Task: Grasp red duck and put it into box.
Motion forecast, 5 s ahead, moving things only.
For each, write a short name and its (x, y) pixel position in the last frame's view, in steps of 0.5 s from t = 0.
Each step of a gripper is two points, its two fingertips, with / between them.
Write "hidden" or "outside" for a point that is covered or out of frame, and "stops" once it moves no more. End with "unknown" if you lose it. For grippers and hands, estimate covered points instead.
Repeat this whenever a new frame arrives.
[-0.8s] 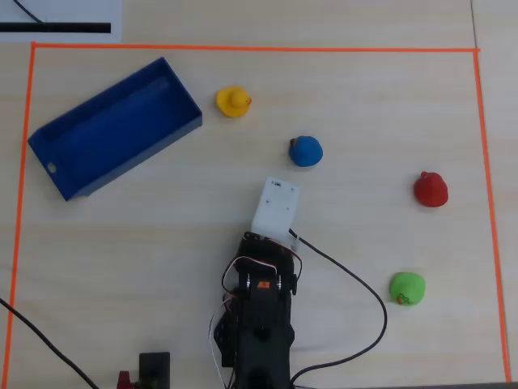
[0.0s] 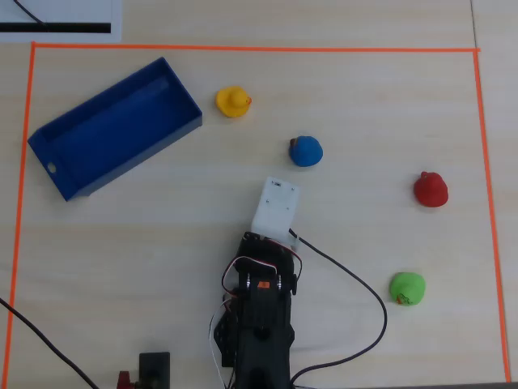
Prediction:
gripper: (263, 241)/(262, 240) (263, 241)/(262, 241) (286, 220)/(279, 216) (355, 190)/(327, 166) (453, 177)/(425, 139) (454, 193)/(432, 157) (437, 200)/(417, 166) (438, 201)/(419, 168) (442, 201)/(423, 169) (444, 199)/(442, 196) (441, 172)/(440, 169)

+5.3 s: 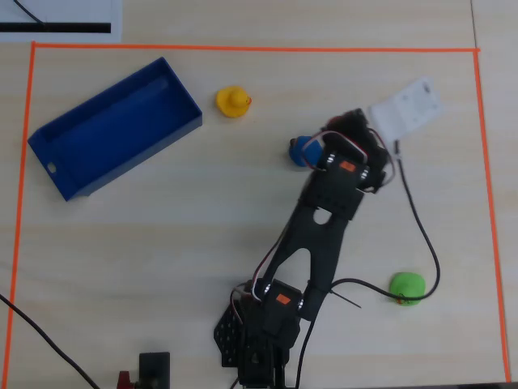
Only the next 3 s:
red duck: (341, 135) (190, 135) (131, 142) (105, 154) (84, 164) (84, 167) (83, 169)
gripper: (338, 124)/(336, 121) (188, 128)/(185, 126) (133, 130)/(130, 128) (125, 124)/(83, 102) (231, 146)/(231, 146) (265, 208)/(265, 208) (257, 235)/(257, 235)

